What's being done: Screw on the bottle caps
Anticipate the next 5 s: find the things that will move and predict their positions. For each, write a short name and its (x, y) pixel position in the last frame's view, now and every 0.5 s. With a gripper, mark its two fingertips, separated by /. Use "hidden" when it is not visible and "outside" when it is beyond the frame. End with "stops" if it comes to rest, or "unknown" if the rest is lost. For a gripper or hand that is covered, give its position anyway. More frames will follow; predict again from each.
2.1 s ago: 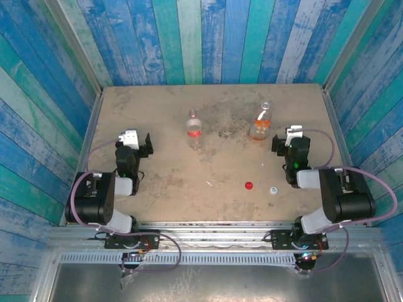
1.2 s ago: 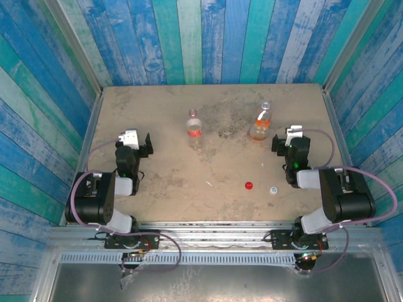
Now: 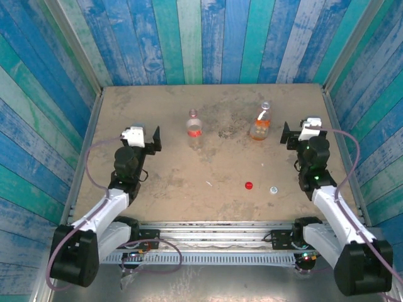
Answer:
clear bottle with red label: (195, 131) (195, 131) (195, 131) (194, 131) (194, 130) (201, 139) (210, 150) (210, 155) (211, 159) stops
robot's left gripper: (135, 126)/(158, 128) (170, 127)/(189, 139) (182, 125)/(199, 137) (187, 118)/(204, 129) (190, 116)/(204, 125) (196, 119)/(205, 127) (213, 138)/(218, 150) (214, 146)/(219, 160) stops
robot's right gripper: (286, 123)/(312, 124) (237, 147)/(257, 132) (222, 158)/(239, 141) (222, 157)/(239, 140) (222, 157)/(239, 140) (226, 151)/(245, 138) (238, 150)/(260, 144) (240, 156)/(262, 150) (240, 157)/(262, 151) (237, 158)/(258, 153) (236, 159)/(257, 154)

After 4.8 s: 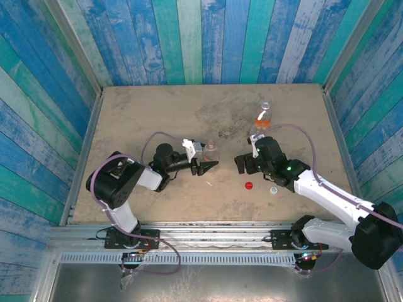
robot's right gripper: (236, 159)/(257, 154) (244, 157)/(265, 155) (244, 176)/(260, 171) (242, 183)/(254, 180) (243, 186)/(253, 183) (244, 185)/(252, 184) (244, 184)/(251, 183) (244, 185)/(250, 183) (243, 180)/(250, 178) (237, 161)/(244, 158) (227, 145)/(235, 142)

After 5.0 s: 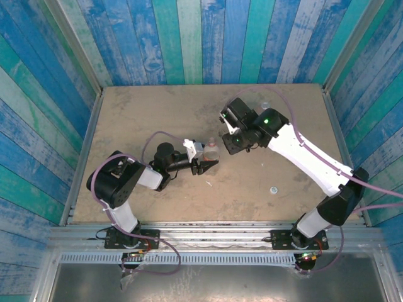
robot's right gripper: (227, 146)/(235, 142) (212, 138)/(219, 133) (209, 139)/(216, 134) (209, 142)/(216, 137) (207, 143)/(214, 139) (207, 143)/(214, 138) (203, 148)/(216, 139) (203, 140)/(217, 130) (214, 133)/(222, 131) (211, 134)/(216, 133) (211, 137)/(214, 135)

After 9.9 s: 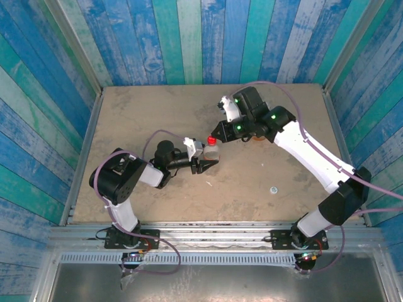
robot's right gripper: (212, 136)/(214, 135) (214, 140)/(216, 139) (215, 140)/(220, 139) (210, 135)/(214, 134) (213, 136)/(214, 136) (214, 146)/(215, 146) (211, 132)/(216, 131) (211, 135)/(213, 134) (214, 145)/(215, 145) (216, 138)/(221, 136) (208, 133)/(211, 132)

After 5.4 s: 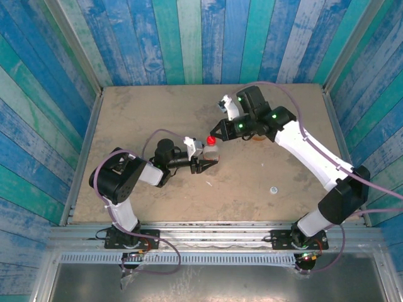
red bottle cap: (211, 140) (213, 140) (214, 140) (215, 142) (216, 145) (216, 147) stops
robot's left gripper: (213, 149)/(217, 161) (213, 148)/(216, 160) (215, 149)/(218, 161) (216, 149)/(218, 162) (216, 151)/(218, 164) (216, 152)/(218, 165) (216, 152)/(218, 165) (216, 151)/(218, 166) (215, 153)/(217, 169) (212, 151)/(215, 167) (212, 149)/(215, 164)
robot's right gripper: (211, 135)/(212, 134) (214, 146)/(215, 146) (217, 142)/(226, 133) (227, 149)/(232, 134) (220, 151)/(221, 135) (217, 157)/(216, 141) (215, 157)/(214, 144) (215, 154)/(214, 145) stops

